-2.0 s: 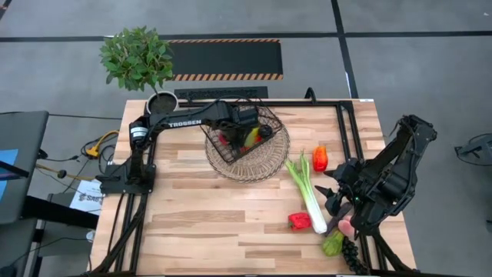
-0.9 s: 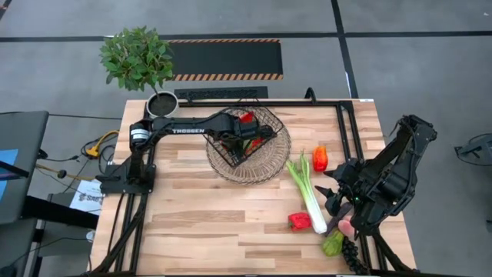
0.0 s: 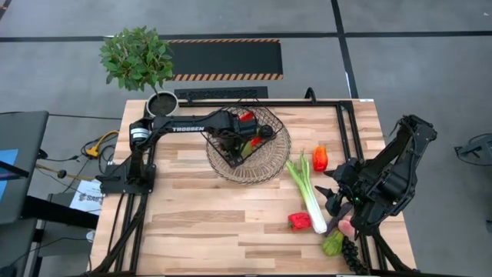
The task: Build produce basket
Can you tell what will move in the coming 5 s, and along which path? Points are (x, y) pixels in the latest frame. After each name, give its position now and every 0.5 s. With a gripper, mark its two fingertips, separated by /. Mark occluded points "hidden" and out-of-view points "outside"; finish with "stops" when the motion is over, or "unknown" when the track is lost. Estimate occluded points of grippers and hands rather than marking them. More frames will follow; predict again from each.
green pear: (243, 148) (234, 154) hidden (233, 155) stops
robot's left gripper: (228, 147)/(232, 157) (229, 135)/(234, 146) (277, 169)/(278, 181) (296, 202)/(296, 220) (302, 214)/(304, 231) (301, 213)/(304, 231) (293, 215)/(296, 232) (294, 214)/(298, 231) (295, 217)/(297, 225) stops
robot's right gripper: (314, 186)/(323, 171) (314, 186)/(323, 172) (320, 196)/(328, 182) (324, 217)/(331, 202) (323, 229)/(330, 214) (322, 232)/(329, 217) stops

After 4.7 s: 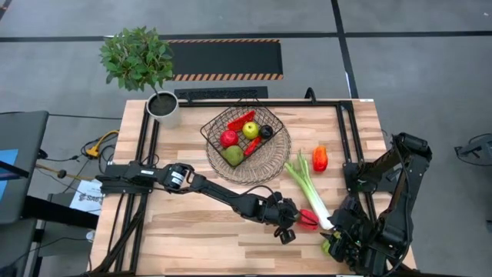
red bell pepper: (307, 219) (307, 219) (306, 211) hidden hidden hidden hidden (248, 139) (246, 140) (243, 142) (242, 142)
robot's left gripper: (294, 218)/(295, 221) (295, 216)/(295, 217) (295, 211)/(295, 211) (279, 189)/(279, 189) (244, 138)/(244, 138) (235, 119)/(235, 119) (234, 135)/(234, 135) (239, 137)/(239, 137) (239, 137)/(241, 140) (244, 131)/(249, 141) (286, 148)/(288, 161)
robot's right gripper: (320, 233)/(327, 218) (320, 232)/(327, 217) (321, 231)/(328, 216) (321, 228)/(328, 213) (320, 225)/(328, 210) (320, 223)/(328, 208) stops

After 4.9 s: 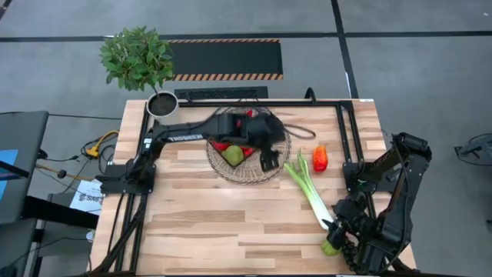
green chayote: (333, 242) (333, 242) (333, 243) (332, 243) (331, 243) (327, 241) (322, 240) (306, 225) (286, 207) (274, 196) (274, 195)
robot's left gripper: (278, 140)/(281, 153) (292, 163)/(294, 176) (290, 170)/(292, 181) (289, 173)/(292, 183) (285, 186)/(288, 197) (286, 198)/(288, 210) (283, 204)/(286, 216) (276, 213)/(278, 226) (263, 216)/(264, 229) (265, 211)/(267, 225) (266, 209)/(268, 222)
robot's right gripper: (322, 218)/(331, 205) (321, 221)/(331, 207) (319, 221)/(329, 208) (311, 213)/(323, 205) (319, 233)/(327, 219) (345, 256)/(342, 238) (333, 250)/(330, 233) (310, 226)/(306, 211) (287, 211)/(287, 195) (334, 222)/(343, 210) (354, 239)/(366, 228)

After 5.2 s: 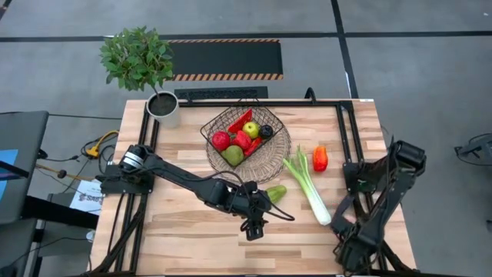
celery stalk: (308, 187) (295, 184) (284, 181) stops
green chayote: (274, 195) (268, 193) (263, 192) stops
purple eggplant: (341, 210) (315, 190) (295, 174) (298, 175) stops
pink peach: (349, 225) hidden hidden (332, 178) stops
dark grape bunch: hidden hidden (341, 249) (341, 249) (341, 249) (341, 249) (342, 247) (340, 239) (319, 210) (306, 192) (304, 192)
robot's left gripper: (266, 209)/(268, 222) (266, 209)/(268, 222) (262, 209)/(264, 221) (261, 209)/(263, 222) (263, 209)/(265, 222) (264, 208)/(267, 221) (263, 209)/(266, 221) (264, 208)/(266, 221) (262, 208)/(265, 220) (262, 209)/(266, 222) (257, 226)/(258, 243)
robot's right gripper: (349, 245)/(360, 234) (325, 215)/(335, 204) (301, 188)/(311, 176) (330, 226)/(339, 214) (348, 259)/(359, 248) (341, 246)/(350, 234) (346, 252)/(348, 236) (350, 264)/(350, 253) (319, 212)/(320, 206) (310, 205)/(313, 195) (323, 220)/(327, 205)

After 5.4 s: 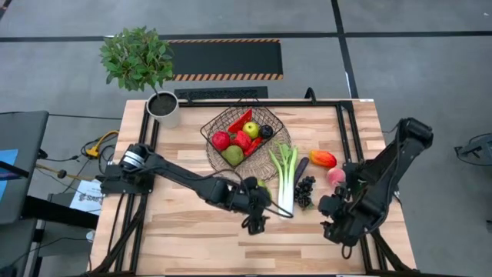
green chayote: (262, 192) hidden hidden (248, 202) (243, 203) stops
robot's left gripper: (266, 199)/(270, 217) (268, 186)/(274, 200) (262, 183)/(271, 194) (262, 190)/(267, 195) (275, 195)/(277, 198) (277, 186)/(288, 200) (273, 191)/(285, 203) (271, 198)/(280, 205) (281, 203)/(281, 203) (284, 204)/(286, 206) (279, 197)/(292, 211)
robot's right gripper: (321, 224)/(326, 208) (319, 223)/(326, 209) (315, 220)/(323, 207) (314, 220)/(322, 207) stops

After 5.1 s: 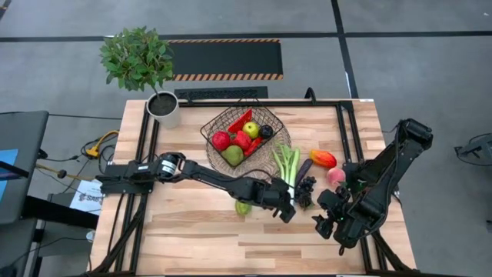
celery stalk: (287, 181) (288, 181) (288, 180) (295, 174) (302, 169) (292, 173) (280, 178) (275, 180) stops
robot's left gripper: (279, 196)/(292, 210) (276, 206)/(288, 213) (282, 209)/(286, 211) (288, 208)/(291, 210) (291, 198)/(294, 201) (275, 189)/(279, 193) (258, 186)/(268, 200) (234, 200)/(244, 214) (234, 198)/(244, 212) (234, 206)/(242, 216) (242, 195)/(251, 206)

